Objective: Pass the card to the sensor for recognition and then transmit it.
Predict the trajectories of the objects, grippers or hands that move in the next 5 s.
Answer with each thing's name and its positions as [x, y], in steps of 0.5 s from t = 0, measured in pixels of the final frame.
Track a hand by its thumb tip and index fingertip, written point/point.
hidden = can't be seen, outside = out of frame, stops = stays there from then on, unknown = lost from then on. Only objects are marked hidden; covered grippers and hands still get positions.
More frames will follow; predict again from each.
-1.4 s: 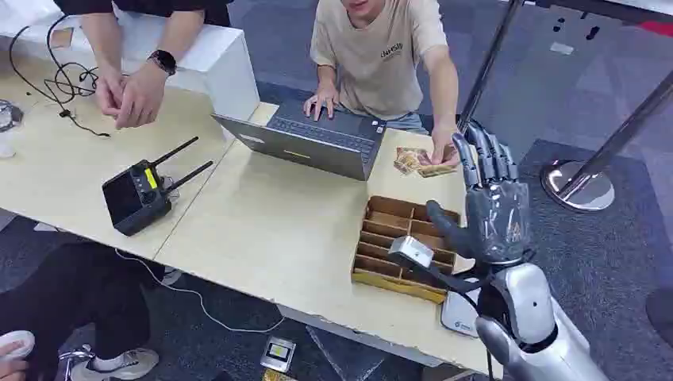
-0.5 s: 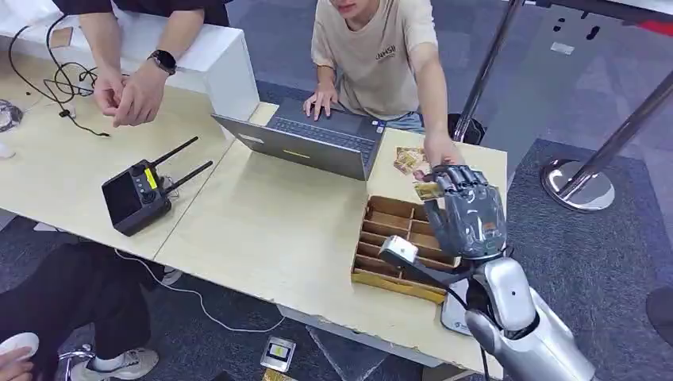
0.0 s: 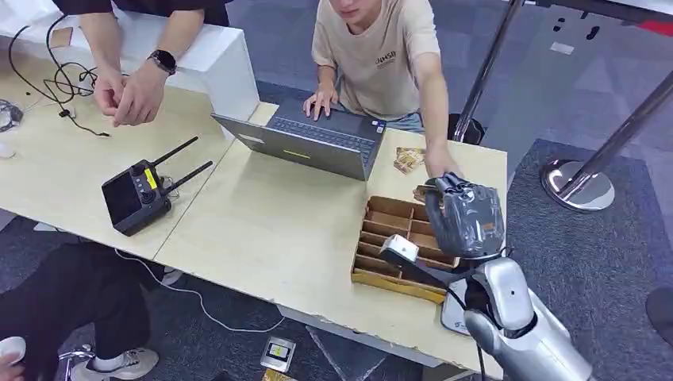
gold printed card: [433, 193] [462, 214] [490, 236] [510, 260] [500, 286] [493, 295] [487, 299] [481, 300] [481, 296] [486, 293] [486, 293]
orange and white printed card: [410, 160] [407, 155] [403, 149] [403, 141] [404, 136] [422, 134] [409, 140] [399, 144] [402, 143] [422, 139] [433, 133]
five-fingered robot hand: [429, 200]/[421, 187] [462, 221]/[458, 206] [494, 243]/[496, 224] [517, 265]/[522, 242] [508, 287]/[516, 264] [502, 294]/[508, 273] [494, 297]/[499, 277] [488, 298]/[493, 280] stops
seated person's right hand (as seen in image): [432, 179]/[444, 184] [417, 160]/[428, 170] [402, 141]/[411, 156] [391, 122]/[400, 140] [405, 128]/[407, 138] [420, 129]/[416, 141] [410, 133]/[411, 144] [405, 134]/[404, 146] [411, 132]/[405, 146] [424, 130]/[422, 143] [425, 130]/[428, 141]
standing person's left hand (as seen in image): [119, 99]/[115, 113] [119, 99]/[114, 113] [120, 99]/[114, 113] [120, 99]/[114, 113] [119, 99]/[113, 112] [120, 99]/[114, 113] [120, 99]/[114, 113] [121, 99]/[117, 113] [126, 96]/[123, 115] [130, 91]/[124, 115] [130, 88]/[122, 113]

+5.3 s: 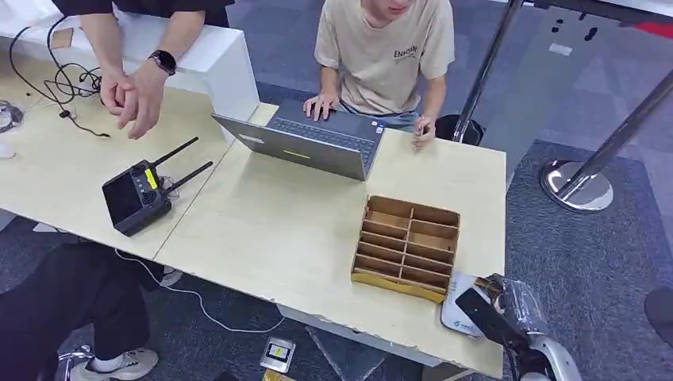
gold printed card: [486, 293] [501, 249] [515, 206] [485, 169] [455, 131] [433, 113] [422, 124] [410, 135] [392, 116] [371, 91] [373, 106]
orange and white printed card: [424, 130] [413, 142] [403, 153] stops
five-fingered robot hand: [484, 295]/[490, 278] [504, 254]/[512, 239] [525, 213]/[533, 200] [493, 175]/[497, 162] [461, 136]/[460, 124] [437, 120]/[435, 100] [427, 135]/[425, 98] [416, 151]/[415, 95] [416, 156]/[439, 95] [419, 158]/[471, 95] [430, 186]/[487, 120]
seated person's left hand (as seen in image): [335, 104]/[325, 119] [335, 104]/[325, 119] [335, 104]/[325, 119] [335, 104]/[325, 118] [335, 103]/[325, 117] [335, 103]/[325, 117] [335, 103]/[325, 117] [335, 103]/[325, 117] [347, 93]/[344, 110] [362, 81]/[367, 102] [362, 99]/[361, 111]
seated person's right hand (as seen in image): [419, 128]/[415, 142] [407, 138]/[404, 150] [395, 147]/[393, 159] [405, 149]/[398, 160] [414, 151]/[403, 161] [419, 149]/[406, 158] [417, 141]/[408, 151] [415, 134]/[409, 145] [400, 109]/[396, 117] [382, 79]/[381, 85] [394, 90]/[385, 107]
operator's hand: outside outside outside outside outside [74, 254]/[87, 270] [74, 256]/[86, 273] [74, 259]/[84, 276] [41, 303]/[50, 317] [1, 358]/[6, 366] outside

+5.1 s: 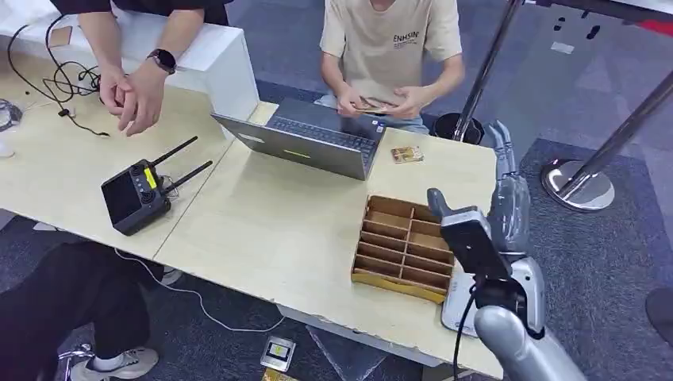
gold printed card: [373, 109] [387, 119] [417, 152] [411, 156] [411, 152] [411, 148] [410, 139] [406, 112] [414, 148] [425, 236] [417, 252]
five-fingered robot hand: [432, 192]/[490, 125] [431, 206]/[498, 138] [430, 212]/[494, 142] [428, 198]/[491, 124] [447, 213]/[494, 136] [466, 229]/[498, 148] [477, 241]/[501, 158] [452, 240]/[505, 160] [437, 239]/[506, 162] [432, 237]/[500, 162] [422, 240]/[483, 169]
seated person's left hand (as seen in image): [362, 102]/[360, 113] [367, 103]/[369, 112] [306, 79]/[310, 93] [301, 83]/[302, 95] [306, 89]/[305, 100] [312, 94]/[309, 106] [325, 98]/[321, 109] [368, 95]/[371, 99] [403, 141]/[416, 143] [421, 227]/[429, 237] [419, 246]/[415, 260]
seated person's right hand (as seen in image): [396, 93]/[386, 112] [393, 113]/[397, 122] [426, 142]/[434, 150] [405, 145]/[407, 160] [410, 143]/[410, 157] [415, 140]/[412, 155] [417, 134]/[412, 148] [409, 112]/[402, 127] [423, 121]/[421, 136] [450, 154]/[460, 170] [450, 154]/[460, 169]

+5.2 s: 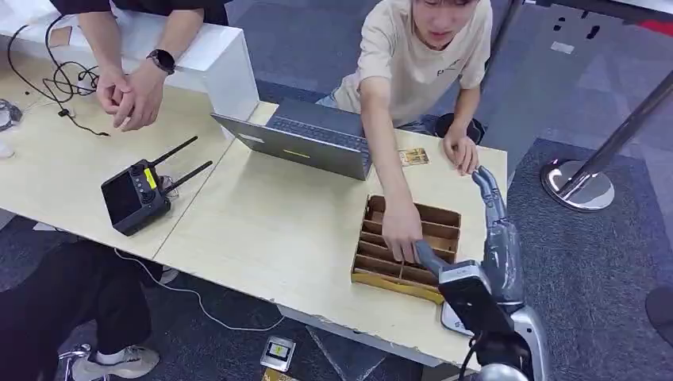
gold printed card: [415, 256] [423, 258] [424, 258] [425, 259] [426, 259] [426, 259] [426, 259] [426, 260] [426, 264] stops
wooden compartment organizer: [406, 248] [406, 248] [406, 248] [406, 248] [406, 248] [406, 248] [406, 248] [406, 250] [404, 257] [403, 261] [401, 263]
white handheld controller: hidden hidden hidden [15, 370] [23, 373] [29, 374] [32, 374] [31, 374] [28, 374] [20, 368] [8, 358]
five-fingered robot hand: [419, 243]/[475, 174] [414, 260]/[462, 200] [412, 265]/[452, 204] [410, 270]/[443, 208] [411, 274]/[439, 215] [415, 278]/[440, 221] [417, 278]/[441, 222] [418, 276]/[439, 226] [425, 273]/[430, 246] [422, 270]/[428, 242] [412, 268]/[430, 222]
seated person's left hand (as seen in image): [416, 249]/[411, 262] [424, 252]/[412, 262] [383, 188]/[374, 197] [342, 125]/[335, 131] [325, 99]/[318, 105] stops
seated person's right hand (as seen in image): [450, 154]/[460, 169] [450, 153]/[460, 169] [440, 150]/[450, 168] [431, 148]/[441, 167] [428, 147]/[441, 167] [425, 146]/[438, 165] [427, 146]/[440, 165] [427, 146]/[440, 165] [427, 146]/[440, 165] [423, 168]/[435, 183] [416, 205]/[427, 213]
operator's hand: outside outside outside [17, 367]/[30, 370] [10, 375]/[26, 379] [11, 373]/[26, 379] [15, 370]/[29, 379] [14, 371]/[29, 379] [11, 372]/[26, 379] [8, 367]/[20, 377] [5, 357]/[12, 372]

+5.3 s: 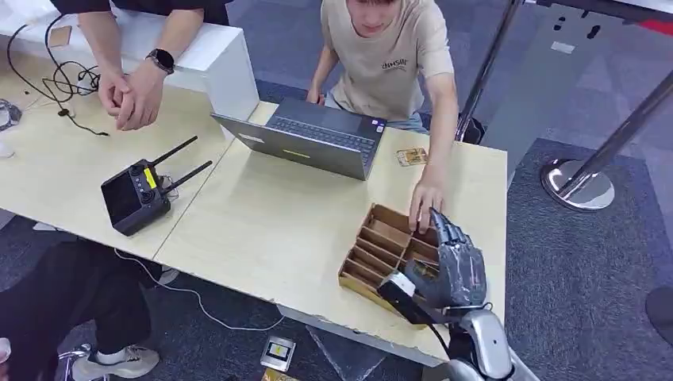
wooden compartment organizer: [401, 264] [401, 261] [402, 259] [403, 256] [401, 253] stops
brown divider panel: [61, 37] [61, 37] [61, 37] [61, 37] [61, 37] [61, 37] [61, 37] [61, 37] hidden hidden [19, 106]
second brown divider panel: hidden hidden hidden hidden hidden hidden hidden hidden hidden [118, 5] [101, 64]
five-fingered robot hand: [406, 266]/[432, 211] [409, 263]/[433, 205] [411, 261]/[434, 199] [414, 258]/[435, 193] [423, 265]/[441, 199] [431, 272]/[447, 206] [431, 271]/[442, 215] [431, 271]/[436, 224] [430, 272]/[434, 229] [429, 275]/[433, 234] [429, 277]/[432, 236]
seated person's right hand (as seen in image): [412, 227]/[423, 232] [420, 240]/[431, 245] [428, 253]/[439, 257] [436, 266]/[447, 270] [416, 238]/[428, 245] [396, 211]/[409, 219] [404, 185]/[414, 195] [412, 159]/[419, 170] [416, 153]/[421, 167] stops
standing person's left hand (as seen in image): [126, 91]/[118, 113] [126, 91]/[117, 113] [125, 91]/[117, 113] [125, 91]/[117, 113] [125, 91]/[117, 113] [125, 91]/[117, 113] [107, 52]/[99, 68] [90, 14]/[81, 23] [80, 8]/[71, 15] [72, 10]/[61, 16] [45, 62]/[31, 75]
standing person's right hand with watch (as seen in image): [123, 103]/[118, 126] [123, 103]/[118, 126] [122, 103]/[118, 126] [122, 103]/[119, 126] [122, 103]/[118, 126] [122, 103]/[118, 126] [93, 73]/[86, 90] [64, 43]/[54, 54] [78, 26]/[74, 36] [103, 12]/[107, 24] [94, 59]/[100, 80]

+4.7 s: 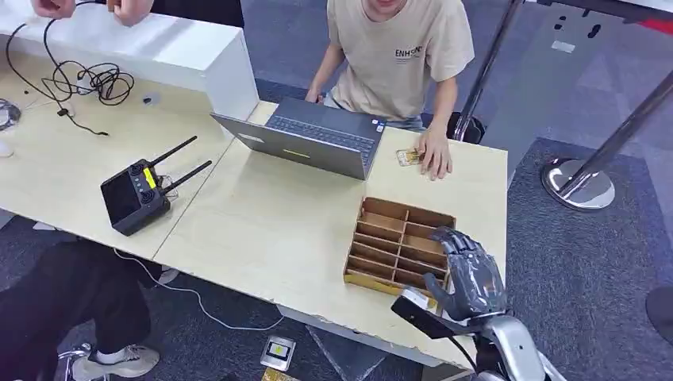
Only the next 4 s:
gold printed card: [424, 264] [424, 264] [424, 264] [427, 265] [431, 266] [420, 200] [408, 134] [425, 97] [435, 105]
brown divider panel: hidden [19, 106] [56, 114] [52, 113] [48, 112] [49, 110] [50, 108] [33, 107] [58, 106]
second brown divider panel: [118, 5] [90, 103] [99, 113] [101, 114] [103, 116] [98, 111] [93, 106] [90, 114] [94, 117]
white handheld controller: hidden hidden hidden hidden [8, 373] [25, 307] [41, 242] [100, 242] [113, 252]
five-fingered robot hand: [428, 276]/[432, 236] [429, 278]/[431, 237] [430, 279]/[430, 248] [432, 276]/[430, 254] [433, 273]/[430, 260] [426, 207]/[424, 196] [420, 142]/[417, 132] [429, 102]/[428, 89] [438, 110]/[438, 97]
seated person's right hand (as seen in image): [420, 153]/[424, 170] [420, 153]/[424, 170] [420, 153]/[424, 170] [420, 153]/[424, 170] [420, 153]/[424, 170] [423, 152]/[429, 169] [427, 150]/[433, 167] [419, 116]/[415, 107] [424, 109]/[420, 119]
standing person's left hand (as seen in image): [69, 11]/[58, 17] [28, 97]/[13, 114] [46, 106]/[49, 117] [46, 106]/[49, 116] [45, 105]/[49, 115] [42, 107]/[50, 118] [39, 108]/[52, 121] [33, 108]/[47, 123] [57, 103]/[61, 120]
standing person's right hand with watch (as seen in image): [113, 6]/[120, 19] [82, 94]/[86, 120] [84, 101]/[77, 120] [83, 103]/[80, 123] [82, 104]/[83, 125] [83, 103]/[82, 119] [84, 102]/[81, 113] [92, 107]/[80, 123] [85, 106]/[93, 135]
operator's hand: outside outside outside outside outside outside [48, 225]/[61, 239] [106, 224]/[114, 237] [121, 233]/[127, 245]

